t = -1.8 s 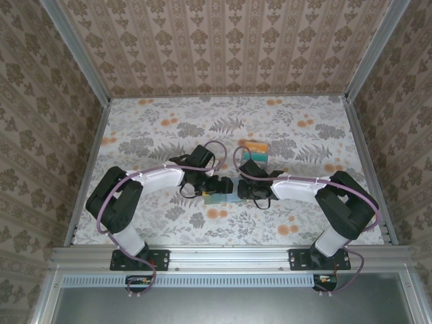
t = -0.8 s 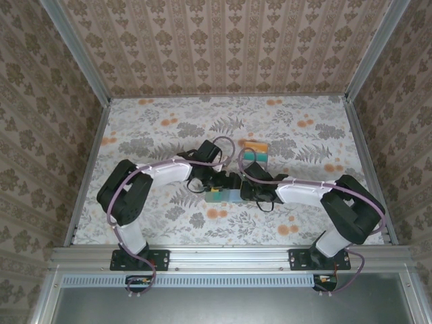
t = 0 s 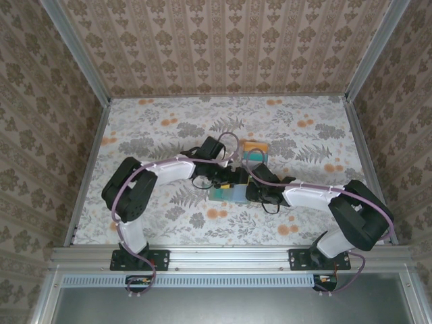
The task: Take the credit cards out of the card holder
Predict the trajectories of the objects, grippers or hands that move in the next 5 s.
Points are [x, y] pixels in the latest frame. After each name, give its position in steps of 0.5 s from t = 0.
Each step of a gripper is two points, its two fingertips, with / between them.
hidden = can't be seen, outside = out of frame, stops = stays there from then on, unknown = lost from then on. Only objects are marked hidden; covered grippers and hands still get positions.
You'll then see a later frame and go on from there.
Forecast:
green card holder: [229, 190] [229, 190] [230, 190] [230, 190] [230, 190] [230, 191] [231, 191] [232, 191] [238, 190] stops
robot's left gripper: [233, 186]/[248, 184] [222, 178]/[236, 173] [209, 186]/[211, 185] [206, 194]/[206, 194] stops
robot's right gripper: [249, 193]/[255, 194] [249, 192]/[255, 193] [227, 182]/[236, 182] [216, 188]/[229, 187] [218, 192]/[231, 190] [215, 193]/[228, 191] [216, 194]/[229, 192] [220, 194]/[227, 192] [229, 190]/[237, 189] [240, 190]/[249, 189] [254, 191]/[263, 191]

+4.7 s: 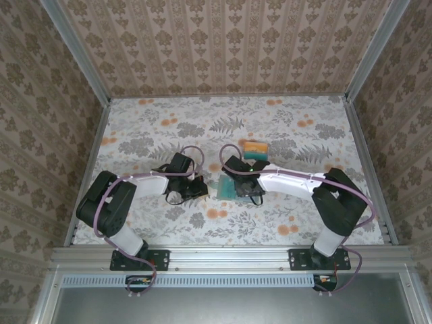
robot's left gripper: [207, 194]/[207, 194] [209, 185]/[209, 185] [219, 185]/[219, 185] [220, 189]/[220, 189] [220, 189]/[220, 189] [221, 189]/[221, 189] [220, 189]/[220, 189] [220, 179]/[220, 179] [216, 187]/[216, 187] stops
robot's right gripper: [244, 190]/[252, 189] [253, 186]/[262, 186] [233, 183]/[236, 183] [235, 188]/[238, 189] [233, 189]/[236, 190] [231, 189]/[234, 190] stops

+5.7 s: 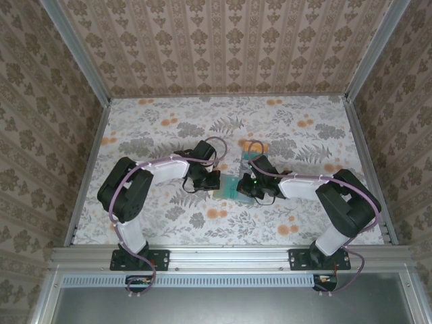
teal credit card: [231, 188] [231, 188] [235, 188] [249, 190] [253, 167] [252, 161] [251, 155] [252, 153] [254, 155] stops
robot's left gripper: [217, 189]/[217, 189] [217, 189]/[217, 189] [217, 189]/[217, 189] [217, 189]/[217, 189] [214, 180]/[223, 179] [196, 165]/[216, 162] [180, 162]/[201, 157] [175, 167]/[197, 162] [174, 167]/[196, 161] [175, 167]/[196, 160] [157, 161]/[180, 154]
robot's right gripper: [238, 189]/[239, 190] [235, 188]/[238, 190] [241, 188]/[241, 189] [252, 189]/[253, 189] [255, 168]/[256, 168] [257, 160]/[258, 159] [259, 153]/[260, 153] [259, 156]/[259, 155] [255, 159]/[256, 155] [258, 144]/[261, 138] [274, 134]/[295, 126]

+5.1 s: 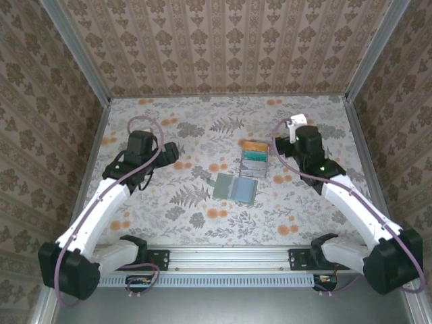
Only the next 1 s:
robot's left gripper: [148, 157]/[172, 150] [109, 171]/[134, 163] [120, 162]/[143, 157]
robot's right gripper: [279, 136]/[304, 130] [295, 151]/[320, 155] [301, 150]/[325, 155]

